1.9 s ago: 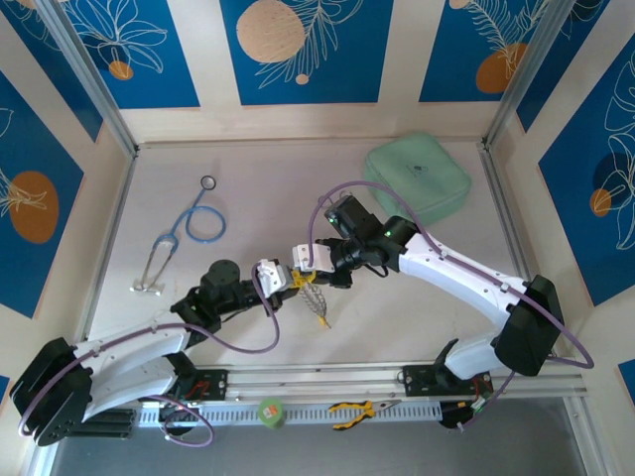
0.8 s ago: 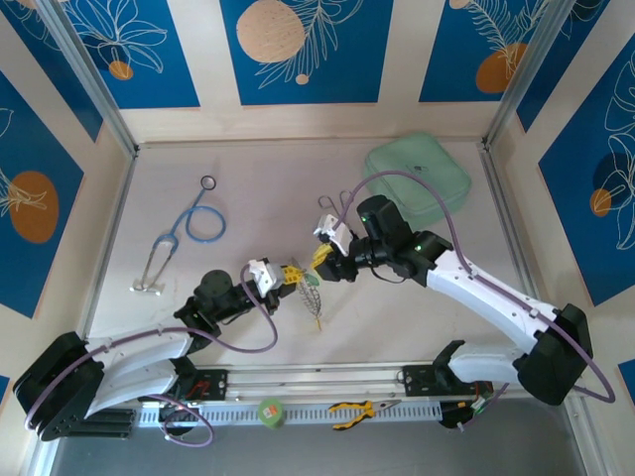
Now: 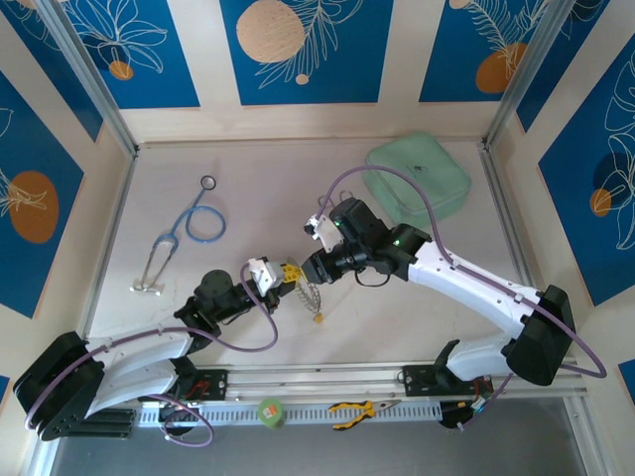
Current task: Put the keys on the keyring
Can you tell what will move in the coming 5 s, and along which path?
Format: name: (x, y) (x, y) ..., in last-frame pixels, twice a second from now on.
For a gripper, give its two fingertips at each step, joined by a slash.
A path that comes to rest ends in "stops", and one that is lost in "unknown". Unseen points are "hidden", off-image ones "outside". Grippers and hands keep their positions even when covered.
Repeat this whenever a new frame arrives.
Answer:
large metal keyring disc: (305, 285) (305, 285) (308, 284) (311, 284) (312, 286) (313, 287) (313, 289) (313, 292) stops
key with green tag: (310, 275) (310, 274) (312, 275) (313, 275) (311, 270) (301, 263) (304, 268) (306, 273) stops
robot's left gripper: (300, 272)/(300, 272) (300, 271)/(300, 271) (304, 271)/(304, 271) (306, 270)/(306, 270) (308, 272)/(308, 272) (309, 273)/(309, 273) (310, 274)/(310, 274) (311, 274)/(311, 276) (306, 274)/(310, 284) (309, 281)/(310, 283) (310, 281)/(310, 281)
robot's right gripper: (305, 271)/(312, 266) (311, 265)/(312, 265) (312, 266)/(319, 262) (312, 274)/(316, 264) (313, 271)/(315, 261) (313, 274)/(315, 264) (313, 273)/(313, 270) (315, 274)/(315, 273) (314, 280)/(314, 280) (313, 282)/(313, 282) (316, 284)/(317, 273)

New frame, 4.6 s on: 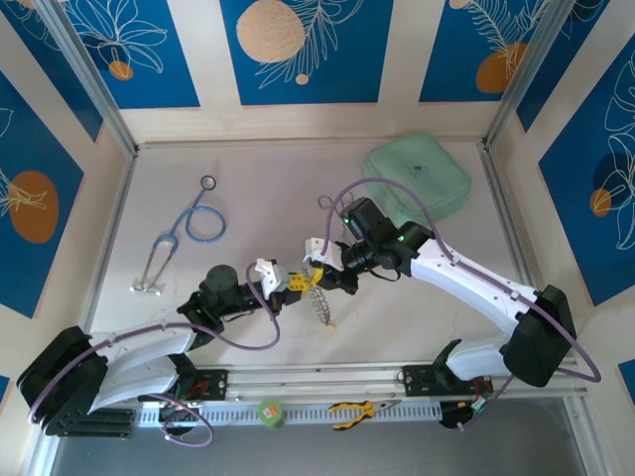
key with yellow tag: (328, 326) (323, 327) (319, 328) (317, 332) (316, 332) (322, 329) stops
key with green tag: (309, 275) (309, 275) (309, 276) (311, 277) (311, 281) (314, 287) (316, 289) (316, 286) (317, 284) (317, 283) (311, 278)
robot's right gripper: (313, 282)/(313, 282) (315, 285)/(316, 274) (313, 278)/(313, 278) (314, 283)/(314, 283) (311, 289)/(311, 288) (316, 281)/(318, 270) (311, 283)/(316, 276) (316, 281)/(316, 281) (315, 281)/(321, 277) (320, 290)/(324, 276) (315, 287)/(317, 277)

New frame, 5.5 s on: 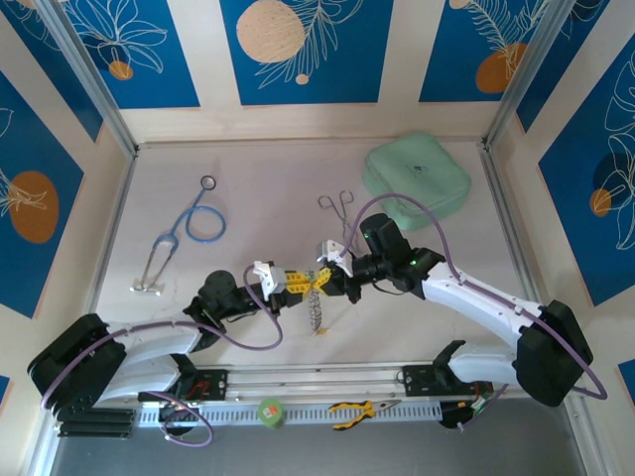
key with green tag: (311, 278) (309, 275) (305, 275) (308, 285) (315, 291) (314, 286) (315, 285) (316, 284) (316, 285) (313, 289) (314, 294)
robot's right gripper: (314, 285)/(314, 285) (316, 283)/(316, 282) (313, 288)/(313, 288) (319, 285)/(320, 272) (313, 283)/(315, 271) (309, 279)/(316, 270) (313, 287)/(315, 279) (314, 287)/(314, 287) (318, 289)/(318, 288) (315, 290)/(315, 287) (319, 288)/(321, 276)

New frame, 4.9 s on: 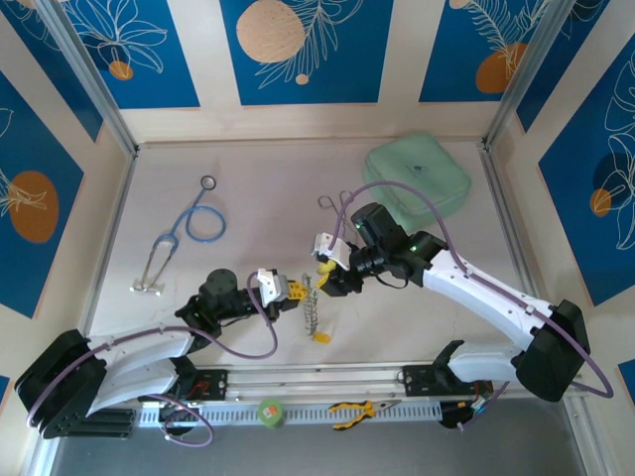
large metal keyring disc: (310, 303) (311, 302) (309, 301) (309, 300) (309, 300) (309, 299) (309, 299) (309, 302) (307, 303) (297, 301) (274, 286)
key with yellow tag: (320, 337) (327, 335) (311, 335) (308, 336) (321, 331) (320, 331) (319, 332) (322, 333) (321, 334) (312, 334) (286, 318)
key with green tag: (313, 295) (317, 292) (315, 293) (311, 297) (316, 298) (314, 290) (315, 284) (312, 284) (311, 284) (298, 279) (290, 273)
robot's left gripper: (307, 291)/(307, 291) (307, 288)/(307, 288) (307, 289)/(307, 289) (307, 288)/(307, 288) (307, 287)/(307, 287) (306, 287)/(306, 287) (304, 286)/(304, 286) (304, 289)/(304, 289) (304, 290)/(304, 290) (271, 260)/(289, 286) (209, 247)/(242, 258)
robot's right gripper: (319, 285)/(321, 273) (316, 288)/(316, 287) (314, 293)/(315, 288) (324, 291)/(327, 276) (315, 301)/(318, 286) (315, 286)/(315, 286) (316, 285)/(316, 284) (316, 291)/(316, 291) (315, 284)/(315, 284) (313, 282)/(313, 281) (267, 264)/(267, 263)

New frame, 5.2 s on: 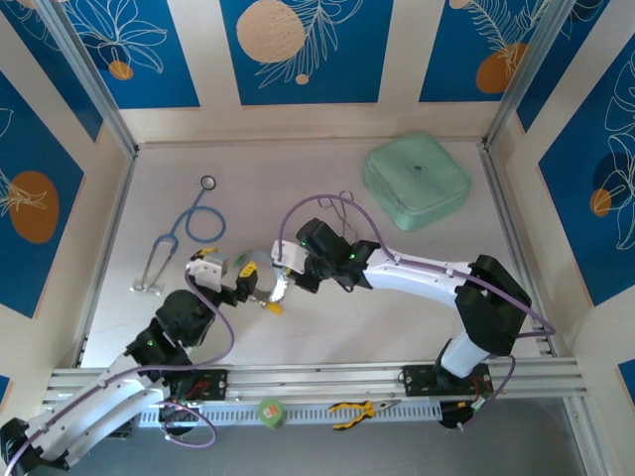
large metal keyring disc: (262, 276) (312, 294) stops
key with yellow tag: (272, 307) (286, 312) stops
key with green tag: (288, 270) (342, 289) (349, 287) stops
key with light green tag: (241, 261) hidden (353, 317) stops
robot's left gripper: (219, 250)/(251, 262) (232, 250)/(267, 262) (241, 250)/(275, 260) (256, 258)/(288, 267) (247, 256)/(278, 258) (237, 258)/(268, 258) stops
robot's right gripper: (291, 270)/(291, 270) (352, 315)/(352, 311) (345, 284)/(352, 271) (335, 241)/(343, 240) (316, 260)/(324, 256) (314, 265)/(322, 260) (314, 268)/(323, 262) (318, 264)/(325, 258) (340, 262)/(349, 258) (337, 266)/(346, 266) (334, 269)/(343, 269)

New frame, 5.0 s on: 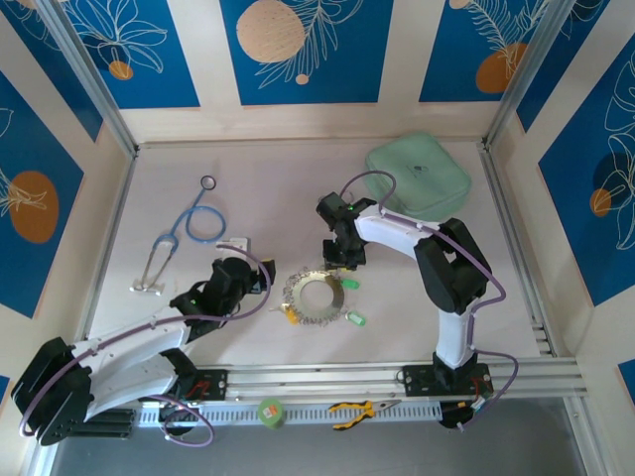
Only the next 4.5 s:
large metal keyring disc: (315, 296) (315, 296) (315, 296) (313, 290) (299, 281) (293, 295) (300, 297) (301, 299) (299, 297) (300, 287)
key with yellow tag: (287, 313) (287, 313) (287, 313) (289, 313) (296, 306) (300, 310) (301, 316) (299, 312) (298, 311) (302, 303)
key with green tag: (348, 284) (348, 284) (348, 284) (341, 280) (307, 269) (287, 274) (289, 280) (289, 282) (290, 278) (292, 274)
key with light green tag: (353, 317) (353, 317) (353, 317) (349, 310) (323, 284) (296, 289) (293, 293) (290, 294) (291, 292) (290, 285)
robot's left gripper: (235, 259)/(266, 260) (235, 259)/(266, 260) (235, 259)/(266, 260) (232, 250)/(260, 253) (253, 243)/(265, 251) (274, 262)/(283, 283) (284, 278)/(289, 307) (290, 284)/(294, 308) (297, 288)/(300, 316) (285, 277)/(291, 298)
robot's right gripper: (334, 269)/(343, 269) (335, 273)/(342, 273) (332, 270)/(336, 271) (322, 257)/(323, 257) (300, 261)/(300, 261) (294, 280)/(294, 280) (296, 281)/(296, 281) (296, 279)/(296, 279) (294, 272)/(294, 271) (300, 267)/(300, 267)

